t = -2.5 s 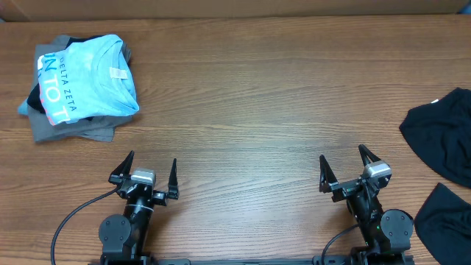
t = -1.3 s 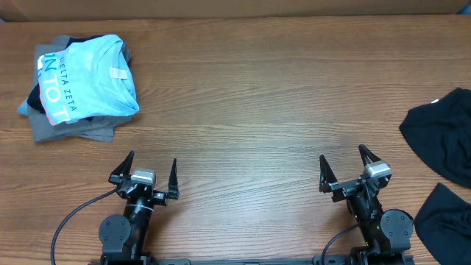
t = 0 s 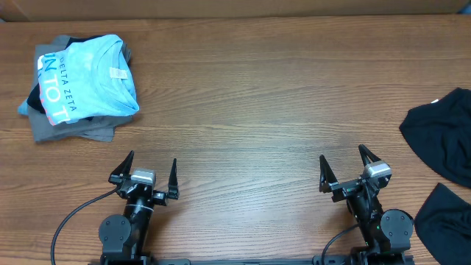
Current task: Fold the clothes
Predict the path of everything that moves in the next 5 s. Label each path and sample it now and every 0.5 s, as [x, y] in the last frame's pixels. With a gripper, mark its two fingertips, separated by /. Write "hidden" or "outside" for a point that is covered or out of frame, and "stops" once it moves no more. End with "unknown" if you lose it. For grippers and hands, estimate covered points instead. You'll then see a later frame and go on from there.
robot's left gripper: [135, 153]/[174, 160] [135, 153]/[174, 160] [135, 153]/[174, 160] [135, 153]/[174, 160] [135, 153]/[174, 160] [135, 153]/[174, 160] [135, 153]/[174, 160] [135, 153]/[174, 160] [134, 152]/[174, 160] [140, 151]/[178, 159] [130, 138]/[172, 148]
robot's right gripper: [321, 157]/[358, 147] [321, 157]/[358, 147] [321, 157]/[358, 147] [321, 157]/[358, 147] [321, 157]/[358, 147] [321, 157]/[358, 147] [321, 157]/[358, 147] [321, 157]/[358, 147] [321, 157]/[358, 147] [314, 162]/[349, 146] [315, 164]/[346, 149]

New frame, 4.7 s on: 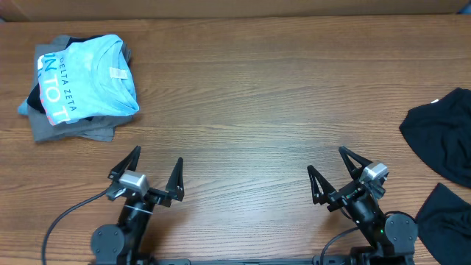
black t-shirt: [447, 173] [447, 173] [447, 173] [447, 173] [447, 173] [441, 169] [402, 150] [362, 142] [349, 141] [347, 141] [326, 140]
robot's left gripper: [140, 147]/[179, 158] [130, 127]/[172, 133] [139, 96]/[178, 97] [145, 96]/[182, 96] [145, 96]/[183, 96] [146, 96]/[182, 96] [141, 95]/[179, 94] [135, 81]/[175, 81] [211, 96]/[242, 105] [222, 123]/[241, 129] [214, 139]/[215, 139]
robot's right gripper: [309, 167]/[340, 149] [318, 153]/[349, 146] [323, 102]/[359, 105] [397, 97]/[418, 118] [409, 117]/[426, 138] [405, 128]/[406, 129] [307, 104]/[307, 105] [257, 108]/[276, 107] [345, 65]/[371, 74] [382, 71]/[408, 84] [384, 72]/[411, 85]

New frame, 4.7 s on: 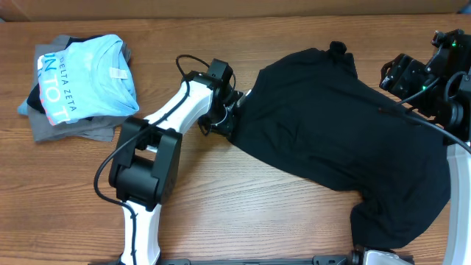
black t-shirt: [347, 141] [311, 140] [276, 140] [274, 140] [274, 140] [283, 136] [309, 122] [308, 124] [308, 124] [282, 125] [268, 125]
robot's left gripper: [226, 132]/[234, 135] [181, 144]/[181, 144] [138, 133]/[151, 129] [128, 125]/[150, 119] [127, 124]/[150, 117] [129, 124]/[153, 117] [142, 112]/[165, 105] [191, 101]/[216, 107] [203, 118]/[209, 119] [172, 129]/[172, 129] [155, 133]/[163, 132]
robot's right gripper: [382, 72]/[408, 84] [384, 74]/[411, 87] [392, 97]/[413, 113] [386, 111]/[405, 126] [384, 118]/[395, 126] [388, 113]/[388, 114] [429, 48]/[443, 61] [409, 42]/[424, 58] [403, 52]/[420, 69] [398, 70]/[418, 88] [367, 118]/[384, 135]

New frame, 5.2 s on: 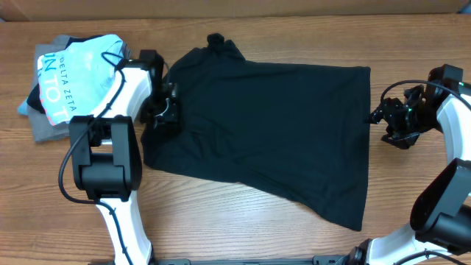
robot's left gripper: [166, 129]/[179, 128] [183, 118]/[201, 123] [191, 113]/[206, 116] [199, 122]/[199, 122] [193, 113]/[193, 113] [184, 112]/[184, 112] [178, 116]/[178, 116] [176, 114]/[176, 114] [177, 110]/[177, 110] stops
robot's right gripper: [364, 122]/[381, 138] [365, 118]/[382, 135] [365, 126]/[383, 143] [366, 124]/[384, 141] [371, 123]/[390, 140] [355, 153]/[373, 172] [342, 193]/[353, 208] [341, 204]/[349, 217] [338, 214]/[345, 226] [336, 213]/[345, 229] [340, 220]/[340, 220]

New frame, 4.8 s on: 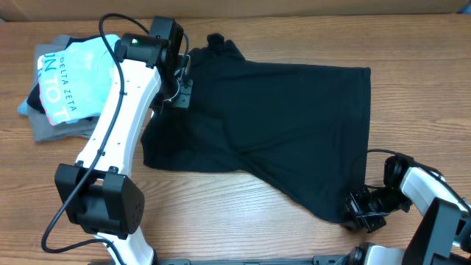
black t-shirt: [267, 123] [264, 121] [261, 116] [260, 114] [259, 113] [259, 113] [259, 113] [259, 113] [259, 113] [269, 119] [275, 125]
robot's left gripper: [176, 108]/[177, 109] [176, 113]/[176, 113] [173, 122]/[173, 122] [169, 113]/[169, 113] [167, 106]/[168, 106] [157, 103]/[174, 105] [168, 94]/[188, 97] [172, 111]/[193, 113] [148, 141]/[171, 139] [150, 164]/[173, 161] [169, 172]/[170, 172]
robot's right gripper: [339, 218]/[341, 222] [348, 207]/[348, 207] [367, 176]/[367, 177] [361, 157]/[361, 157] [356, 137]/[356, 138] [355, 128]/[365, 145] [364, 127]/[377, 143] [366, 130]/[383, 148] [353, 164]/[367, 177] [367, 172]/[367, 172] [378, 177]/[378, 177]

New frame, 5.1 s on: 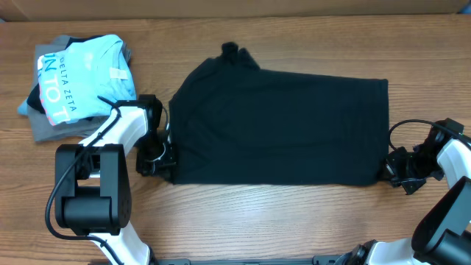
black t-shirt: [276, 126] [268, 134] [261, 141] [261, 141] [261, 141] [261, 140] [261, 140] [261, 141] [261, 141] [263, 144] [259, 155]
robot's left gripper: [168, 179]/[169, 179] [144, 198]/[156, 194] [150, 98]/[168, 94] [196, 60]/[211, 61] [210, 64]/[220, 65] [213, 65]/[213, 65] [210, 54]/[210, 54] [207, 66]/[207, 66] [205, 69]/[205, 69] [200, 81]/[200, 81] [184, 111]/[184, 111]
robot's right gripper: [379, 178]/[379, 178] [375, 180]/[386, 195] [392, 105]/[405, 122] [365, 96]/[379, 110] [367, 100]/[382, 114] [380, 79]/[396, 91] [378, 78]/[393, 88] [365, 90]/[378, 98] [364, 94]/[367, 95] [368, 101]/[368, 101] [379, 117]/[379, 118]

